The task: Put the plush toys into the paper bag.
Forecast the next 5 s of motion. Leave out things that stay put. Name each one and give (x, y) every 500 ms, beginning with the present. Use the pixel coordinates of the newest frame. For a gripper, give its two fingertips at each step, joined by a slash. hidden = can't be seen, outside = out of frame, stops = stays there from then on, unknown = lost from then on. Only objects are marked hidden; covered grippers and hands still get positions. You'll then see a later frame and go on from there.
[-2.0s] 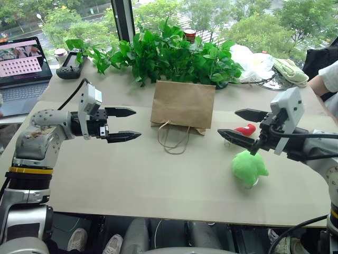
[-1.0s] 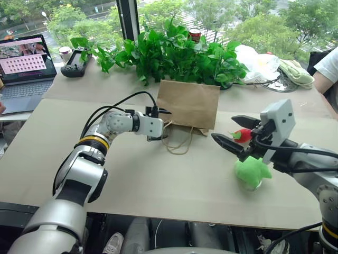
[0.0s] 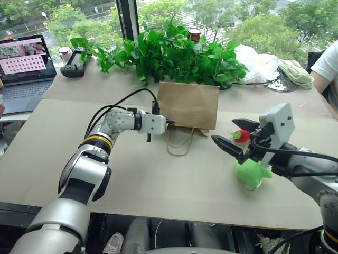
brown paper bag: (187, 108) (185, 113) (185, 117) (189, 117) (184, 114) (187, 112) (190, 115) (192, 116) (198, 119) stops
green plush toy: (251, 171) (249, 169) (249, 168) (249, 168) (249, 167) (249, 167) (249, 167) (248, 167) (246, 168) (262, 139) (258, 118)
left gripper: (175, 122)/(174, 124) (173, 116)/(173, 118) (175, 112)/(175, 115) (180, 105)/(179, 107) (178, 85)/(178, 87) (180, 86)/(180, 88) (180, 89)/(179, 91) (182, 94)/(182, 96) (191, 95)/(191, 98) stops
right gripper: (211, 136)/(232, 121) (207, 143)/(223, 132) (200, 142)/(207, 137) (192, 133)/(195, 131) (184, 141)/(187, 138) (200, 129)/(203, 127) (224, 134)/(235, 130) (236, 154)/(258, 147) (238, 164)/(253, 157) (258, 138)/(268, 130) (256, 119)/(264, 111)

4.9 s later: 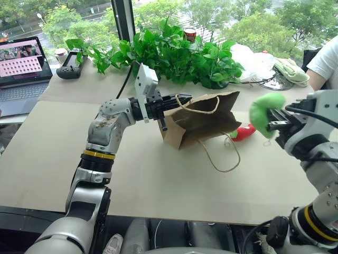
green plush toy: (268, 115) (218, 129) (207, 121) (202, 120) (197, 120) (194, 120) (194, 120) (192, 119) (193, 120) (196, 120) (196, 120)
red chili plush toy: (242, 132) hidden hidden (243, 133) (243, 133) (245, 134) (259, 119) (237, 134) (202, 127) (190, 124) (189, 125)
left gripper: (192, 96)/(192, 98) (192, 96)/(192, 98) (194, 96)/(193, 99) (193, 99)/(193, 102) (193, 101)/(193, 103) stops
right gripper: (266, 116)/(273, 108) (217, 128)/(226, 123) (204, 119)/(217, 104) (213, 119)/(233, 106) (234, 123)/(250, 109) (239, 133)/(251, 123) (253, 124)/(261, 116) (233, 141)/(241, 134) (201, 133)/(207, 123) (183, 128)/(197, 112) (184, 138)/(202, 122)

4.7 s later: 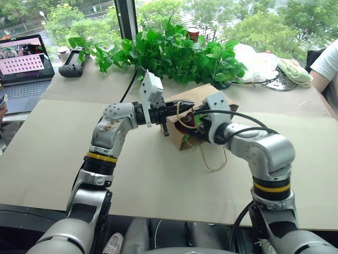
brown paper bag: (199, 116) (198, 116) (198, 116) (198, 115) (197, 117) (196, 119) (196, 120) (196, 120) (196, 120) (194, 119) (192, 118)
left gripper: (194, 103)/(194, 105) (193, 103)/(193, 105) (193, 103)/(193, 105) (193, 103)/(193, 105) (184, 103)/(184, 105) (175, 103)/(176, 105) (173, 93)/(179, 95) (164, 92)/(175, 97) (154, 110)/(164, 120) (161, 117)/(172, 133) (169, 126)/(180, 144)
right gripper: (181, 127)/(200, 108) (187, 146)/(204, 131) (194, 161)/(206, 149) (202, 158)/(204, 153) (206, 141)/(208, 137) (210, 123)/(212, 121) (206, 111)/(222, 101) (207, 109)/(231, 92) (211, 131)/(224, 118) (203, 136)/(206, 134) (191, 124)/(193, 121)

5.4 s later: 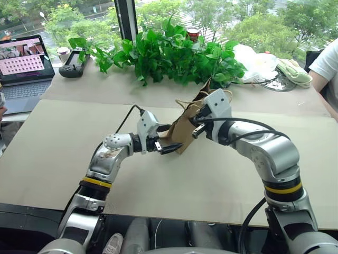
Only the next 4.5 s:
brown paper bag: (192, 116) (195, 113) (195, 111) (194, 108) (178, 118) (178, 149) (184, 154) (187, 151) stops
left gripper: (173, 126)/(183, 144) (177, 121)/(190, 137) (177, 119)/(185, 127) (177, 116)/(180, 117) (155, 122)/(156, 124) (152, 144)/(153, 146) (159, 149)/(160, 151) (156, 139)/(156, 146) (145, 124)/(142, 139) (132, 108)/(127, 130)
right gripper: (189, 120)/(191, 118) (187, 120)/(189, 118) (192, 123)/(194, 121) (197, 125)/(199, 123) (222, 123)/(224, 121) (230, 124)/(231, 122) (231, 122)/(232, 120) (233, 124)/(235, 123) (237, 129)/(239, 127) (241, 133)/(242, 131)

